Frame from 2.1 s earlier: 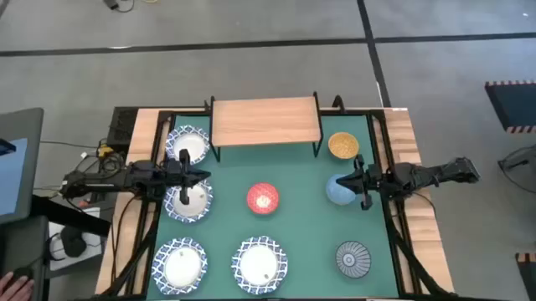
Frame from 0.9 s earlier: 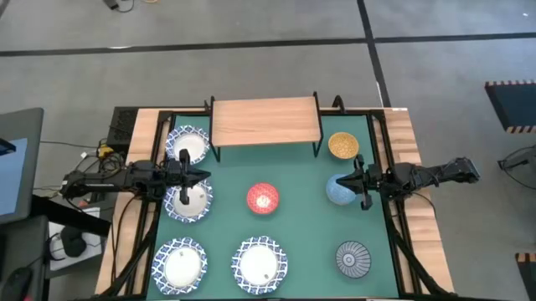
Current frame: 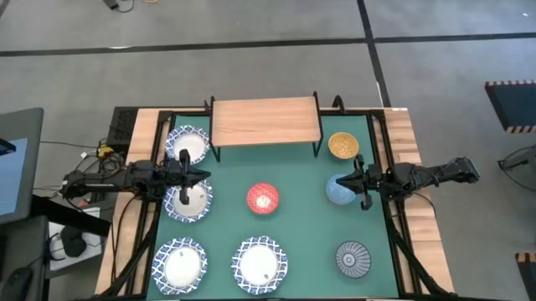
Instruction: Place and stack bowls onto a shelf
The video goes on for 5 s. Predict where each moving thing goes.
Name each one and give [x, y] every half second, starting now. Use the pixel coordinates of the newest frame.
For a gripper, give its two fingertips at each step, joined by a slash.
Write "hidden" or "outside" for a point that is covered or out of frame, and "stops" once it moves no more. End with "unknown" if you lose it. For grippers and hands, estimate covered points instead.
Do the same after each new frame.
yellow patterned bowl: [343, 145] [343, 145] [343, 145] [343, 145] [343, 145] [343, 145] [343, 145] [341, 144] [344, 126] [333, 108] [312, 106]
robot's left gripper: [211, 175]/[211, 175] [207, 157]/[207, 157] [195, 140]/[195, 140] [207, 135]/[207, 135] [219, 118]/[220, 119] [228, 119]/[232, 123] [230, 119]/[234, 123] [231, 117]/[235, 121] [257, 101]/[260, 106] [282, 92]/[285, 97] [280, 92]/[283, 98]
robot's right gripper: [336, 182]/[336, 181] [336, 182]/[336, 181] [339, 170]/[339, 168] [350, 133]/[351, 132] [340, 125]/[341, 124] [353, 133]/[357, 133] [351, 144]/[362, 143] [352, 145]/[353, 145] [362, 125]/[363, 125] [347, 101]/[348, 100] [321, 98]/[322, 98]

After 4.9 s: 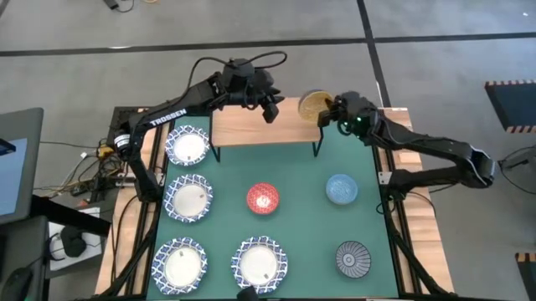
yellow patterned bowl: [316, 106] [296, 104] [293, 108] stops
red patterned bowl: [263, 198] [263, 198] [263, 198] [263, 198] [263, 198] [263, 198] [263, 198] [265, 199] [277, 180] [282, 157] [277, 141]
robot's left gripper: [281, 92]/[284, 97] [275, 95]/[278, 100] [272, 98]/[276, 103] [269, 105]/[273, 110] [261, 114]/[264, 119] [248, 116]/[249, 122] [241, 122]/[243, 128] [241, 134]/[242, 140] [248, 136]/[249, 142] [274, 134]/[274, 142] [270, 122]/[272, 129]
robot's right gripper: [325, 99]/[326, 99] [305, 94]/[306, 93] [303, 99]/[304, 99] [302, 109]/[304, 108] [304, 104]/[314, 101] [302, 143]/[313, 139] [270, 187]/[280, 182] [273, 195]/[277, 192] [289, 172]/[290, 171] [294, 147]/[295, 147] [288, 131]/[289, 129]

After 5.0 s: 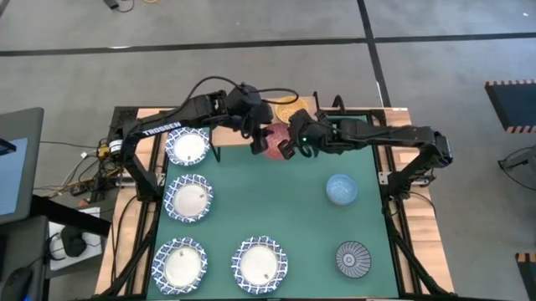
red patterned bowl: [277, 141] [280, 122] [287, 100] [289, 105] [291, 109] stops
robot's left gripper: [270, 122]/[272, 129] [276, 111]/[276, 111] [282, 81]/[282, 81] [287, 91]/[287, 91] [288, 95]/[290, 98] [285, 86]/[290, 92] [296, 83]/[301, 88] [293, 91]/[297, 96] [309, 102]/[312, 108] [311, 108]/[314, 114] [302, 97]/[306, 103]
robot's right gripper: [288, 131]/[289, 129] [294, 124]/[300, 118] [323, 118]/[334, 112] [325, 125]/[336, 120] [329, 136]/[340, 131] [344, 161]/[354, 157] [346, 165]/[356, 162] [345, 163]/[355, 160] [351, 168]/[361, 165] [349, 180]/[359, 177] [351, 185]/[356, 183]

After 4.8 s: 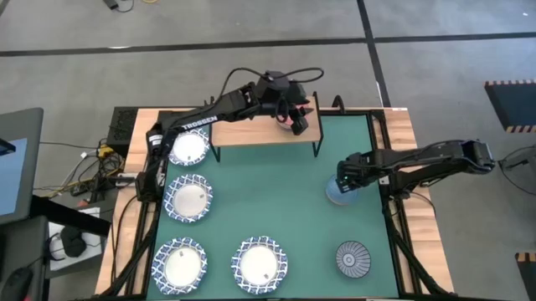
blue bowl: [342, 190] [330, 166] [318, 142] [297, 120] [293, 108] stops
robot's left gripper: [309, 100]/[312, 106] [286, 107]/[289, 113] [273, 108]/[277, 115] [259, 100]/[263, 106] [251, 106]/[255, 112] [251, 104]/[255, 111] [253, 100]/[256, 107] [261, 108]/[263, 115] [290, 133]/[289, 139] [294, 149]/[295, 155] [294, 166]/[296, 173]
robot's right gripper: [351, 184]/[360, 181] [345, 183]/[346, 182] [324, 152]/[325, 151] [304, 111]/[305, 111] [300, 102]/[301, 102] [300, 101]/[306, 99] [301, 98]/[309, 95] [327, 128]/[336, 125] [344, 181]/[352, 176] [354, 227]/[358, 218] [357, 246]/[360, 237]

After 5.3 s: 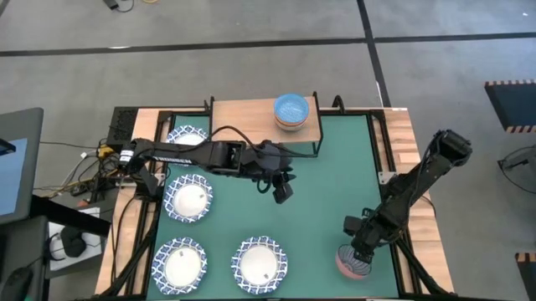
gray striped bowl: [353, 262] [349, 269] [348, 270] [335, 245] [323, 219] [318, 204] [322, 199] [319, 186] [318, 182] [310, 180] [302, 150]
robot's left gripper: [293, 170]/[296, 176] [295, 169]/[298, 175] [296, 173]/[299, 179] [297, 172]/[300, 178] [319, 189]/[323, 199] [310, 186]/[313, 195] [310, 184]/[310, 184] [310, 171]/[311, 174] [308, 163]/[311, 171] [304, 164]/[304, 164] [298, 141]/[298, 141]
robot's right gripper: [358, 248]/[360, 239] [358, 247]/[360, 239] [351, 260]/[351, 247] [349, 251]/[349, 250] [325, 204]/[326, 203] [323, 189]/[323, 188] [327, 183]/[328, 181] [328, 173]/[329, 171] [324, 167]/[325, 165] [318, 165]/[318, 162] [318, 157]/[319, 153]

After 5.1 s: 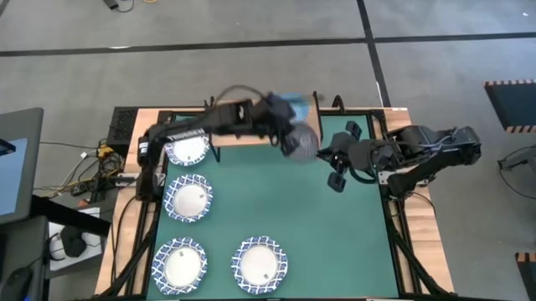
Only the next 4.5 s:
gray striped bowl: [300, 142] [296, 130] [293, 119] [290, 107] [289, 107] [288, 107] [287, 107] [286, 106] stops
robot's left gripper: [294, 125]/[294, 125] [279, 84]/[279, 84] [283, 91]/[283, 91] [282, 88]/[285, 92] [278, 81]/[283, 86] [274, 91]/[277, 97] [277, 85]/[281, 91] [263, 80]/[267, 87] [265, 97]/[268, 103] [267, 96]/[271, 102]
robot's right gripper: [318, 155]/[319, 152] [319, 142]/[320, 139] [320, 135]/[322, 132] [323, 123]/[325, 121] [303, 106]/[305, 104] [300, 103]/[301, 101] [315, 103]/[317, 101] [308, 110]/[310, 109] [306, 110]/[307, 109] [303, 115]/[305, 114]

